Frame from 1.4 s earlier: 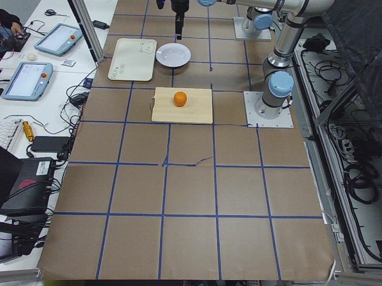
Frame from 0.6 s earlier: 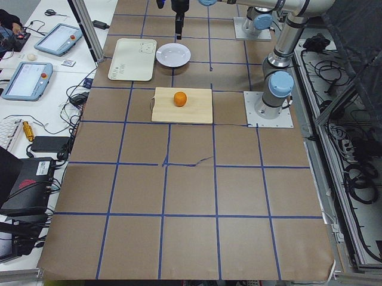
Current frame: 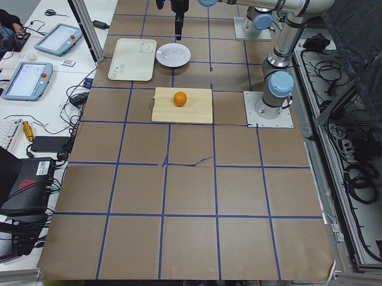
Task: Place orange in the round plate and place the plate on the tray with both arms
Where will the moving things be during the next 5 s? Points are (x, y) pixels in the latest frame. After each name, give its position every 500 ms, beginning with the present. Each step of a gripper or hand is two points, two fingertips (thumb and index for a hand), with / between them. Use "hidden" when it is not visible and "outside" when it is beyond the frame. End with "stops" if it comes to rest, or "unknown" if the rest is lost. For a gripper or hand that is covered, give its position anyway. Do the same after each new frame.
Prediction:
orange: (180, 99) (180, 99) (180, 99) (180, 98) (177, 94) (175, 89) (176, 70) (178, 51) (177, 53) stops
human hand: (19, 30)/(16, 33) (14, 31)/(13, 34) (9, 31)/(10, 35) (6, 31)/(8, 36) (12, 30)/(12, 35) (18, 30)/(16, 34) stops
robot's left gripper: (179, 41)/(181, 29) (174, 57)/(176, 45) (171, 88)/(172, 77) (178, 101)/(179, 90) (181, 105)/(183, 94) (176, 96)/(177, 87) (178, 70)/(178, 61) (180, 56)/(180, 47) (180, 59)/(180, 50) (176, 53)/(177, 42) (181, 44)/(182, 33)
robot's right gripper: outside outside outside outside outside outside outside outside outside outside (172, 4)/(173, 1)

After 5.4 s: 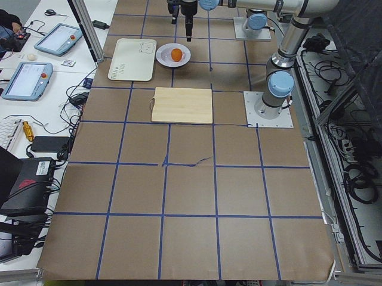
orange: (177, 55) (177, 55) (177, 55) (177, 55) (176, 55) (176, 56) (175, 56) (173, 56) (166, 52) (148, 41) (134, 45)
white round plate: (173, 55) (173, 55) (173, 55) (173, 55) (173, 55) (172, 56) (171, 55) (170, 53) (164, 48) (148, 39) (134, 42)
robot's right gripper: (174, 24)/(176, 24) (178, 36)/(178, 38) (180, 41)/(180, 44) (181, 44)/(181, 48) (183, 47)/(182, 51) (183, 50)/(183, 52) (183, 50)/(183, 50) (182, 48)/(182, 48) (176, 42)/(177, 42) (159, 32)/(159, 33) (147, 37)/(148, 38)

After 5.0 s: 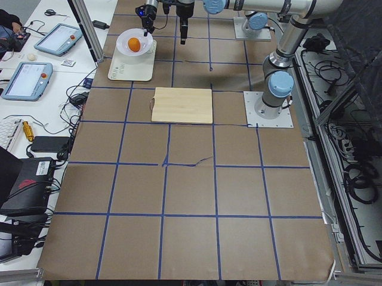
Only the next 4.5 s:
orange: (134, 45) (135, 49) (134, 55) (134, 54) (135, 50) stops
white round plate: (134, 42) (135, 46) (136, 52) stops
robot's right gripper: (147, 37)/(148, 38) (147, 42)/(148, 42) (148, 44)/(149, 45) (146, 41)/(150, 44) (145, 30)/(149, 31) (151, 16)/(155, 14) outside outside outside outside

